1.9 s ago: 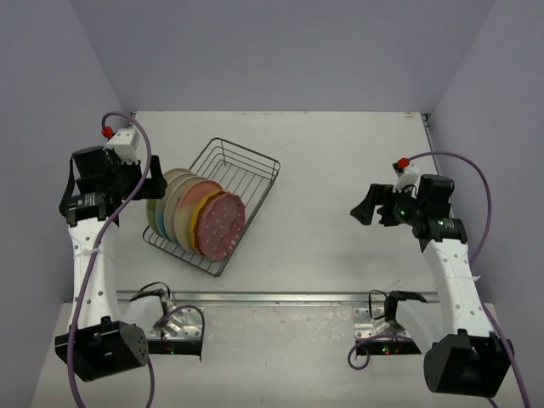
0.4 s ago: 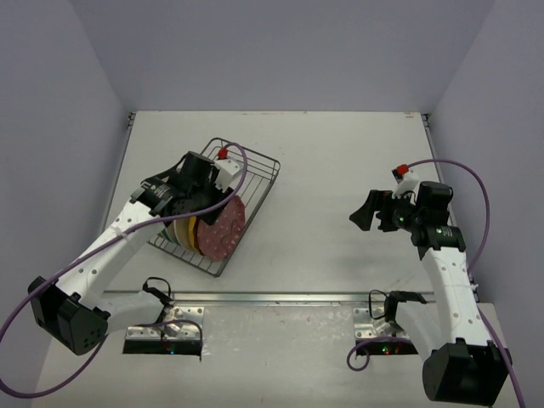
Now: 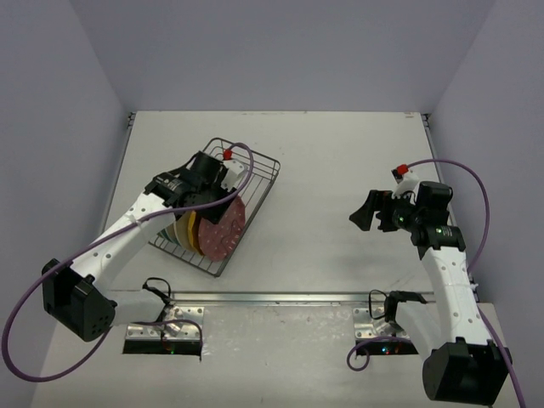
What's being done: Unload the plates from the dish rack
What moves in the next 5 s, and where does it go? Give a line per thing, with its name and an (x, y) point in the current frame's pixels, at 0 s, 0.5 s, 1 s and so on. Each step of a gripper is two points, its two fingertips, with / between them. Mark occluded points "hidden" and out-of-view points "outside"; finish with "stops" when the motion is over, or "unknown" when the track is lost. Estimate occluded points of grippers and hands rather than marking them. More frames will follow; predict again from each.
pink polka-dot plate: (222, 227) (222, 227) (219, 210) (230, 195) (257, 214) (267, 218) (284, 195) (335, 158) (369, 149) (373, 136) (374, 137)
robot's left gripper: (212, 209)/(222, 216) (217, 214)/(221, 217) (210, 207)/(214, 209) (208, 166)/(212, 169) (246, 196)/(248, 199) (259, 198)/(260, 201) (250, 177)/(265, 196) (212, 134)/(240, 146) (199, 141)/(229, 148) (190, 142)/(222, 149) (174, 153)/(207, 161)
robot's right gripper: (351, 216)/(374, 215) (350, 217)/(372, 215) (344, 219)/(364, 215) (343, 207)/(360, 200) (316, 187)/(324, 176) (286, 210)/(289, 202) (291, 200)/(293, 199) (353, 166)/(354, 168) (378, 160)/(379, 163) (380, 142)/(381, 155) (390, 141)/(405, 160)

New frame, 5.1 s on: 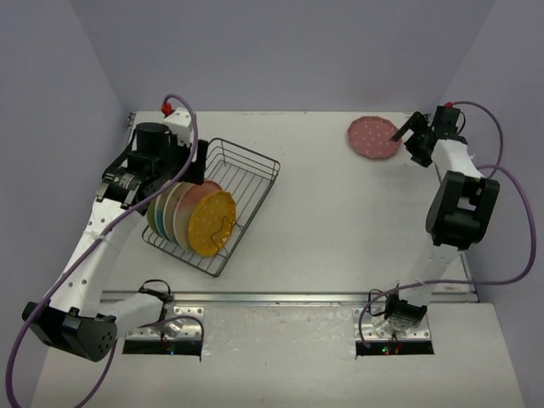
yellow polka-dot plate: (212, 223) (212, 223) (212, 223) (211, 222) (210, 188) (229, 202) (255, 195) (299, 164) (366, 138) (375, 136) (378, 135)
robot's left gripper: (175, 159)/(204, 168) (193, 196)/(205, 203) (200, 213)/(206, 217) (200, 212)/(204, 214) (191, 170)/(196, 172) (221, 191)/(224, 194) (227, 192)/(229, 195) (207, 160)/(231, 178) (203, 153)/(229, 169) (202, 158)/(229, 171) (203, 159)/(230, 172)
robot's right gripper: (392, 140)/(411, 158) (365, 157)/(391, 161) (357, 160)/(382, 161) (346, 166)/(368, 163) (328, 171)/(347, 160) (282, 191)/(291, 171) (265, 200)/(265, 199) (319, 163)/(321, 164) (381, 149)/(383, 151) (386, 147)/(387, 150) (389, 138)/(394, 152)

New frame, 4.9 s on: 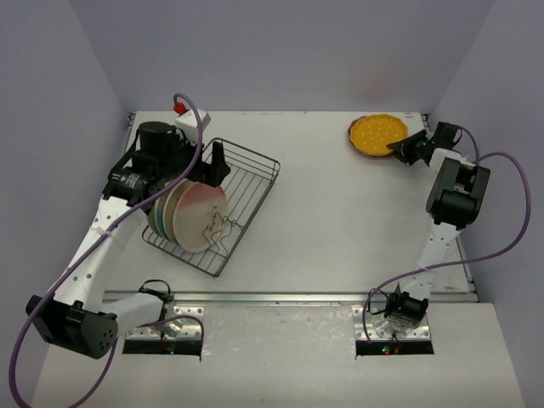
cream and pink plate: (201, 216) (201, 216) (201, 216) (201, 216) (201, 216) (206, 218) (215, 175) (241, 207) (245, 202) (300, 192) (351, 191)
robot's left gripper: (203, 157)/(230, 170) (197, 158)/(226, 171) (173, 162)/(205, 173) (176, 187)/(190, 192) (187, 204)/(198, 209) (202, 209)/(204, 210) (201, 157)/(203, 158) (231, 196)/(232, 198) (234, 187)/(235, 189) (218, 167)/(240, 182) (199, 157)/(227, 169)
robot's right gripper: (389, 145)/(390, 149) (379, 136)/(395, 151) (371, 138)/(394, 145) (375, 140)/(403, 142) (354, 168)/(374, 166) (343, 182)/(354, 178) (341, 186)/(350, 173) (287, 210)/(289, 187) (271, 205)/(272, 204) (324, 193)/(325, 193) (370, 199)/(371, 200)

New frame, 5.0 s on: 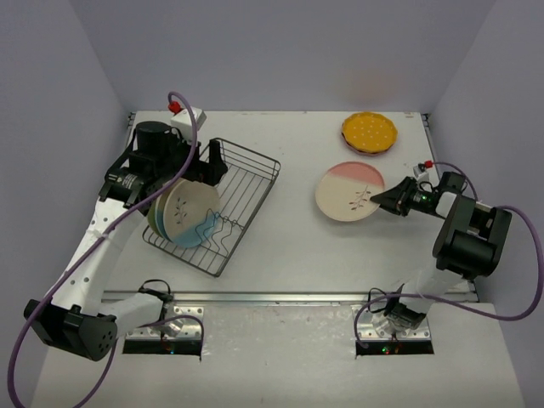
cream and pink plate: (350, 191) (367, 190) (374, 192) stops
cream and blue plate: (191, 212) (191, 212) (191, 212) (191, 212) (198, 215) (210, 182) (236, 196) (246, 214) (245, 217) (245, 219) (260, 222)
robot's left gripper: (199, 157)/(227, 169) (190, 157)/(220, 167) (170, 170)/(201, 177) (175, 192)/(194, 199) (195, 204)/(197, 205) (193, 167)/(195, 168) (230, 188)/(231, 190) (236, 196)/(236, 198) (236, 198)/(236, 200) (236, 199)/(237, 202) (235, 192)/(240, 203)
robot's right gripper: (370, 199)/(371, 200) (388, 198)/(388, 199) (398, 198)/(402, 202) (405, 187)/(420, 194) (376, 166)/(390, 166) (359, 172)/(369, 169) (305, 185)/(311, 170) (275, 198)/(276, 191) (280, 189)/(282, 180) (281, 201)/(278, 192) (278, 211)/(277, 209)

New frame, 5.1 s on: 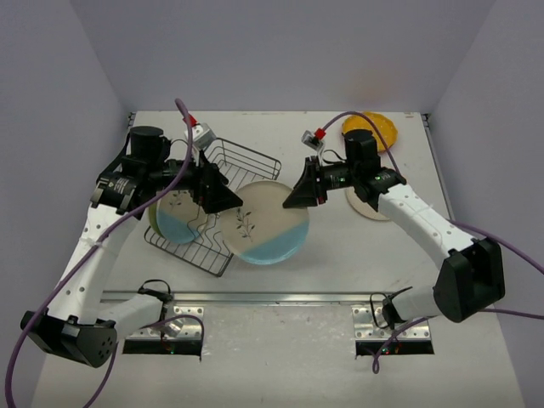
cream and blue plate: (264, 223) (335, 186) (379, 183) (383, 186) (381, 190) stops
robot's left gripper: (230, 183)/(242, 203) (214, 170)/(236, 186) (211, 169)/(234, 184) (211, 169)/(234, 184) (211, 168)/(234, 183) (210, 168)/(234, 182) (207, 167)/(232, 181) (189, 177)/(210, 186) (176, 189)/(191, 195) (170, 185)/(185, 191) (170, 189)/(180, 193)
robot's right gripper: (284, 204)/(284, 202) (351, 173)/(351, 174) (401, 178)/(401, 179) (404, 179)/(405, 181) (402, 186)/(403, 188) (400, 192)/(405, 195) (392, 192)/(409, 194) (389, 179)/(414, 180) (381, 166)/(406, 162) (376, 173)/(400, 169) (375, 173)/(398, 169)

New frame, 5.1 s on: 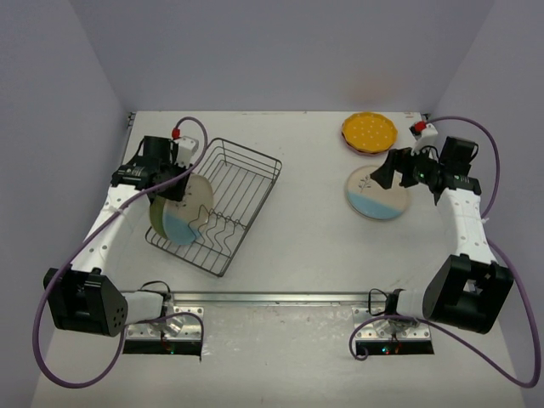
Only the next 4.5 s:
cream and blue plate: (188, 210) (192, 211) (200, 167) (233, 204) (239, 211) (282, 192) (366, 183) (381, 188) stops
robot's left gripper: (179, 192)/(185, 194) (188, 196)/(190, 197) (190, 154)/(193, 155) (225, 187)/(225, 189) (228, 191)/(229, 193) (208, 167)/(228, 182) (201, 163)/(224, 177) stops
robot's right gripper: (373, 174)/(395, 169) (366, 176)/(387, 170) (353, 177)/(370, 168) (291, 203)/(296, 186) (272, 208)/(272, 207) (322, 192)/(323, 192) (391, 194)/(392, 195) (399, 199)/(400, 200) (401, 197)/(401, 198) (397, 205)/(402, 210)

